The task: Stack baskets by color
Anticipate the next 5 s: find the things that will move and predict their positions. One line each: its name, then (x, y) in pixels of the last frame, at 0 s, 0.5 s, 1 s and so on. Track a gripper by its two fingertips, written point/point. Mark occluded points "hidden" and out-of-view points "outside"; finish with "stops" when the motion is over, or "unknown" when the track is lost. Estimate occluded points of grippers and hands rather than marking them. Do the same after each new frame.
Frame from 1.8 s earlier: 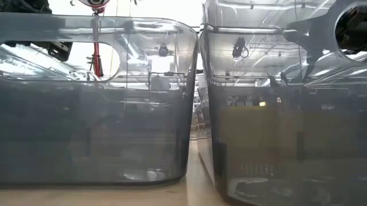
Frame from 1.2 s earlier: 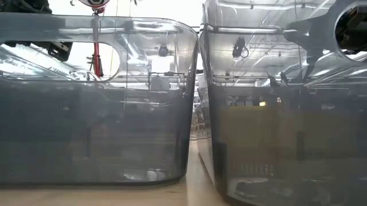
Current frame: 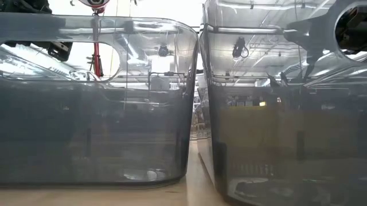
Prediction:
robot's right gripper: (290, 27)/(285, 35) (290, 24)/(285, 33) (295, 5)/(290, 16) (283, 14)/(278, 25) (264, 25)/(262, 34) (247, 35)/(246, 43) (244, 72)/(245, 76) (255, 97)/(255, 98) (261, 104)/(262, 103) (258, 104)/(259, 104) (255, 105)/(257, 104)

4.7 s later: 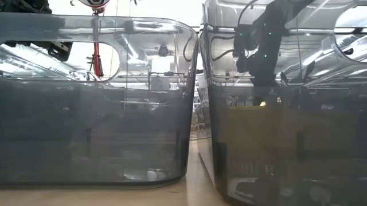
small yellow slotted basket: (253, 120) (253, 120) (253, 120) (253, 120) (255, 117) (267, 93) (270, 77) (266, 69) (261, 68) (278, 71) (297, 81)
robot's right gripper: (256, 104)/(257, 104) (258, 108)/(260, 107) (262, 116)/(262, 115) (265, 125)/(265, 124) (262, 112)/(262, 112) (269, 89)/(269, 89) (271, 73)/(271, 73) (271, 69)/(271, 69) (267, 66)/(268, 66) (286, 73)/(286, 73) (306, 78)/(306, 78)

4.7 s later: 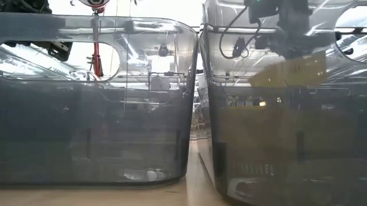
small yellow slotted basket: (290, 73) (302, 87) (308, 102) (309, 112) (309, 123) (310, 129) stops
robot's right gripper: (299, 76)/(299, 76) (312, 85)/(312, 85) (321, 103)/(321, 103) (321, 107)/(324, 108) (319, 101)/(332, 101) (263, 91)/(271, 94) (244, 98)/(251, 101) (236, 84)/(242, 87) (233, 82)/(238, 85) (236, 97)/(239, 98) (242, 99)/(244, 101)

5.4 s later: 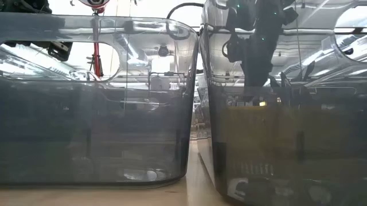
yellow slotted basket: (250, 138) (250, 138) (251, 138) (252, 137) (256, 120) (261, 99) (269, 83) (291, 88) (300, 98) (301, 113) (301, 125)
robot's right gripper: (245, 100)/(246, 101) (242, 105)/(242, 107) (245, 115)/(246, 116) (248, 119)/(248, 119) (238, 102)/(238, 103) (236, 78)/(236, 78) (254, 65)/(254, 65) (276, 73)/(276, 73) (282, 88)/(282, 88) (288, 106)/(286, 107) (288, 112)/(285, 113)

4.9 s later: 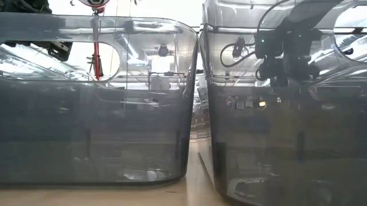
small yellow slotted basket: (310, 129) (304, 130) (297, 131) stops
yellow slotted basket: (302, 124) (299, 128) (295, 129) stops
robot's right gripper: (288, 111)/(285, 113) (284, 113)/(282, 111) (273, 106)/(272, 102) (267, 90)/(268, 89) (248, 59)/(249, 64) (258, 27)/(259, 38) (306, 50)/(302, 62) outside/(358, 74) (349, 82)/(337, 84) (343, 103)/(335, 106) (337, 112)/(335, 113)

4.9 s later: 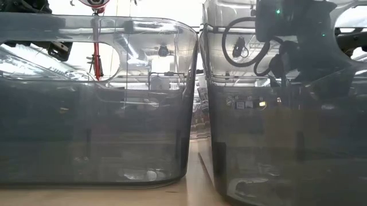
clear plastic bin: (281, 114) (278, 97) (274, 80) (257, 45) (228, 34) (195, 35) (165, 35) (156, 34) (151, 32) stops
smoky transparent bin with handles: (93, 101) (88, 101) (84, 102) stops
smoky transparent bin with handles: (292, 102) (286, 102) (280, 102) stops
robot's left gripper: (64, 23)/(61, 21) (64, 24)/(61, 21) (64, 24)/(60, 21) (64, 24)/(61, 21) (64, 23)/(61, 21) (64, 23)/(61, 21) (64, 23)/(61, 21) (64, 24)/(61, 21) (64, 24)/(60, 21) (64, 24)/(61, 21) outside
robot's right gripper: (339, 111)/(335, 113) (337, 104)/(337, 104) (319, 70)/(318, 70) (267, 46)/(267, 46) (238, 50)/(238, 50) (215, 65)/(215, 66) (195, 55)/(196, 55) (191, 47)/(192, 48) (194, 45)/(194, 45) (196, 49)/(196, 49) (201, 52)/(202, 52)

